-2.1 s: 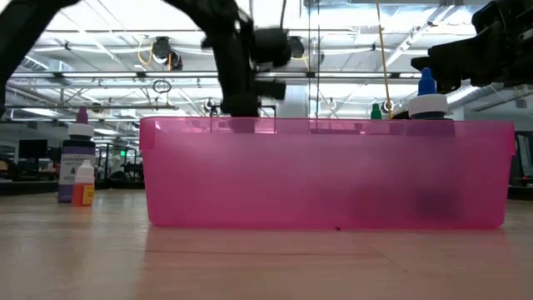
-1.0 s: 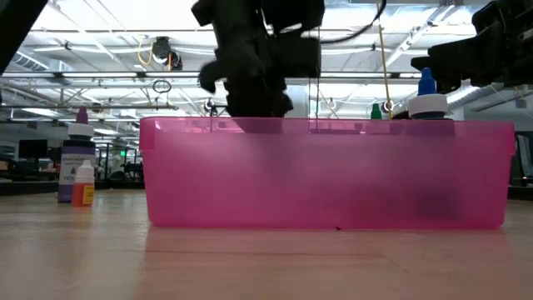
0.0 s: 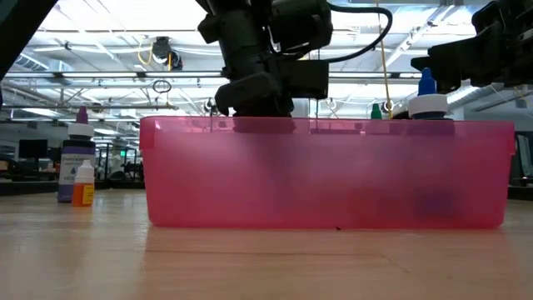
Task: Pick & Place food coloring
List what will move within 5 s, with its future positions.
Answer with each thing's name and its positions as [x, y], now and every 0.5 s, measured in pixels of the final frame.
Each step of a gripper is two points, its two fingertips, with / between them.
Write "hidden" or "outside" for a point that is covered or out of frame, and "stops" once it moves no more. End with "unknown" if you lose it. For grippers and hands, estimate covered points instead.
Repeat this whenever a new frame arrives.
robot's left gripper: [291, 181]/[288, 183] [278, 122]/[276, 123] [214, 141]/[224, 143] [195, 174]/[207, 176] [195, 186]/[206, 188] [197, 186]/[208, 187] [203, 179]/[206, 179] [227, 101]/[228, 100] [244, 147]/[244, 147] [252, 167]/[252, 168] [263, 175]/[264, 175]

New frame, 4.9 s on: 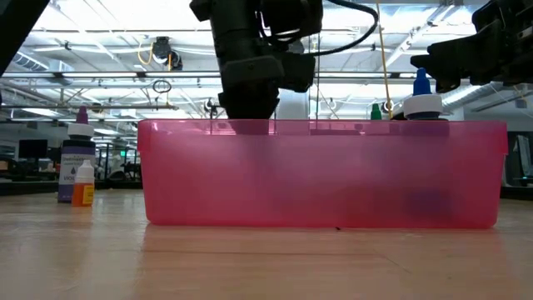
robot's left gripper: [265, 168]/[266, 168] [266, 184]/[267, 185] [266, 159]/[267, 160] [196, 121]/[203, 125] [166, 165]/[175, 173] [162, 175]/[174, 183] [162, 178]/[174, 185] [160, 179]/[169, 184] [161, 179]/[168, 183] [165, 178]/[167, 180] [187, 136]/[189, 137]

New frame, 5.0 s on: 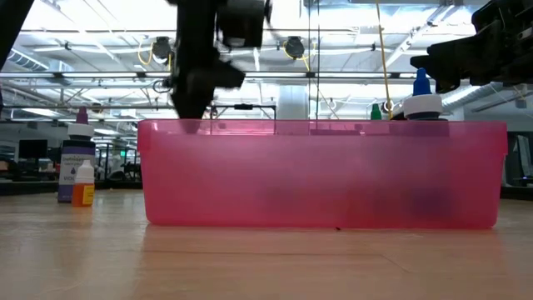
robot's left gripper: [187, 136]/[189, 137] [232, 79]/[234, 77] [266, 124]/[268, 123] [271, 160]/[273, 160] [270, 166]/[272, 166] [269, 154]/[273, 152] [198, 93]/[206, 96] [171, 154]/[181, 155] [174, 172]/[185, 173] [173, 184]/[183, 185] [173, 185]/[183, 185]

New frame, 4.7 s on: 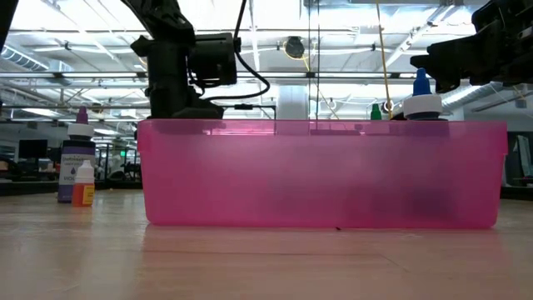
robot's left gripper: [173, 184]/[184, 185] [174, 185]/[181, 185] [188, 145]/[190, 145] [234, 113]/[236, 111] [251, 183]/[252, 183] [264, 185]/[265, 185] [261, 186]/[264, 186] [236, 147]/[239, 143] [162, 120]/[165, 123] [129, 123]/[138, 119] [94, 165]/[105, 162]

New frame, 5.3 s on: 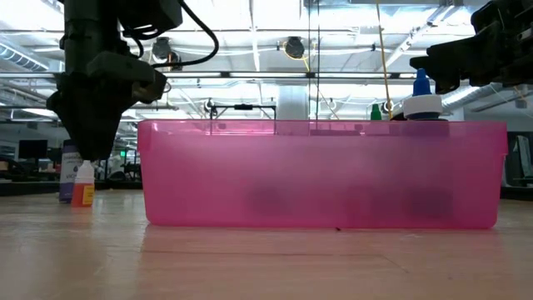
violet food coloring bottle: [78, 158] [78, 159] [74, 159] [74, 159] [74, 159] [93, 141] [156, 97] [190, 81] [202, 99] [209, 124] [202, 135]
robot's left gripper: [99, 166]/[110, 164] [136, 142]/[144, 135] [93, 111]/[109, 112] [60, 136]/[81, 143] [69, 155]/[84, 161] [77, 152]/[84, 156] [183, 68]/[188, 60] [206, 86]/[201, 77] [212, 109]/[204, 98] [199, 148]/[189, 145] [216, 140]/[201, 127]

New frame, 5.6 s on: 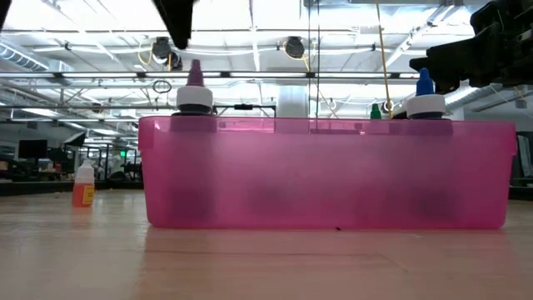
small orange food coloring bottle: [84, 185] [83, 185] [83, 185] [81, 185] [82, 185] [116, 157] [191, 103] [222, 132] [235, 168] [239, 180] [242, 187]
robot's left gripper: [186, 51]/[187, 43] [113, 108]/[119, 102] [92, 168]/[94, 170] [82, 183]/[89, 186] [82, 185]/[87, 185] [102, 173]/[103, 173] [205, 76]/[206, 73] [230, 153]/[230, 152] [241, 167]/[241, 166] [241, 181]/[241, 181] [237, 160]/[238, 157]

